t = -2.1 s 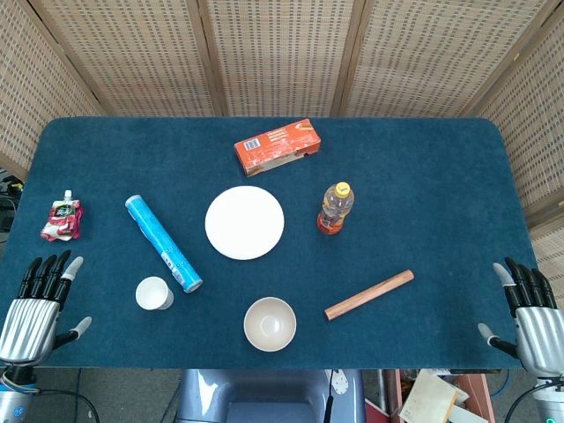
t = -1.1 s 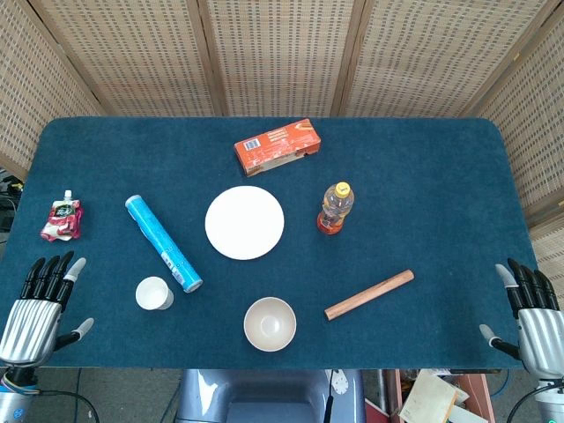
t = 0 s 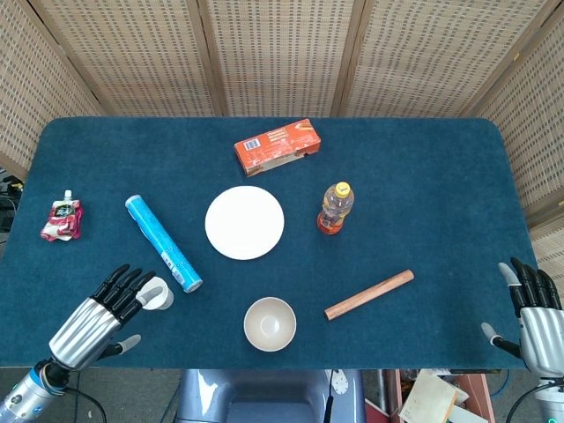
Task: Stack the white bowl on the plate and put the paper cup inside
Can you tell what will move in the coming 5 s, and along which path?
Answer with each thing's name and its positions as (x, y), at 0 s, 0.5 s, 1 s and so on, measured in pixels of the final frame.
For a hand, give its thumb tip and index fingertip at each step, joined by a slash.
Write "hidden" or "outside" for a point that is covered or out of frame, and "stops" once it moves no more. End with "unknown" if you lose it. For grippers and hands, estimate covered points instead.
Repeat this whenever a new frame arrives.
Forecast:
white bowl: (270, 324) (270, 324) (270, 324) (270, 324) (270, 324) (270, 324) (272, 323) (265, 310) (243, 264) (215, 228) (206, 210)
left robot hand: (139, 338)/(161, 290) (167, 343)/(193, 308) (197, 340)/(220, 316) (217, 335)/(237, 316) (230, 331)/(248, 315) (241, 330)/(256, 316) (245, 330)/(260, 318) (240, 317)/(253, 307) (219, 278)/(232, 267) (193, 243)/(202, 231) (188, 226)/(196, 212)
right robot hand: (484, 324)/(501, 263) (486, 323)/(504, 263) (491, 322)/(511, 261) (496, 321)/(520, 261) (501, 321)/(528, 260) (504, 320)/(533, 260) stops

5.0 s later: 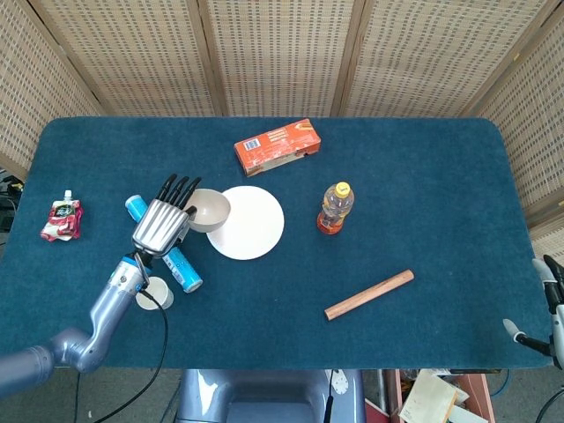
white bowl: (206, 210) (223, 205) (239, 205) (243, 206) (245, 209) (242, 214) stops
left robot hand: (188, 226)/(196, 212) (206, 220)/(216, 206) (223, 219)/(233, 205) (227, 219)/(239, 206) (229, 222)/(241, 206) (226, 236)/(241, 208) (204, 244)/(219, 207) (152, 301)/(166, 269) (122, 325)/(134, 297) (121, 321)/(132, 298) (134, 312)/(143, 292)
right robot hand: (505, 321)/(534, 260) (511, 319)/(543, 258) (517, 318)/(551, 258) (521, 318)/(556, 257) (523, 317)/(561, 259) (523, 318)/(561, 259) stops

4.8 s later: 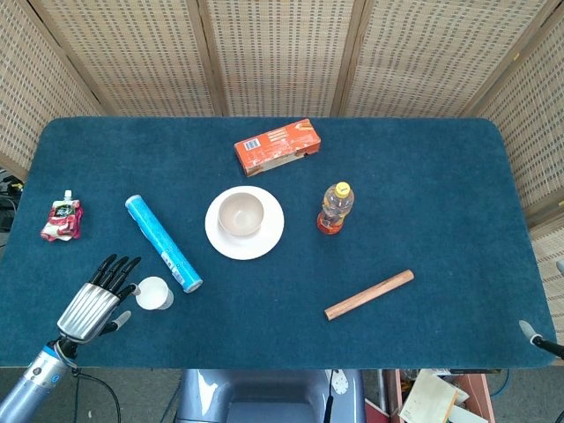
white paper cup: (154, 293) (157, 293) (156, 288) (173, 258) (204, 224) (230, 211) (237, 210) stops
left robot hand: (130, 313)/(139, 292) (141, 312)/(149, 293) (144, 307)/(151, 289) (161, 279)/(167, 257) (194, 243)/(202, 220) (224, 229)/(233, 206) (233, 227)/(242, 205) (231, 227)/(240, 205) (233, 231)/(243, 208) (235, 235)/(247, 201) (234, 228)/(255, 181)
right robot hand: (521, 322)/(558, 263) (521, 322)/(558, 262) (520, 322)/(558, 262) (523, 321)/(561, 263) (524, 320)/(562, 261) (528, 317)/(562, 259) stops

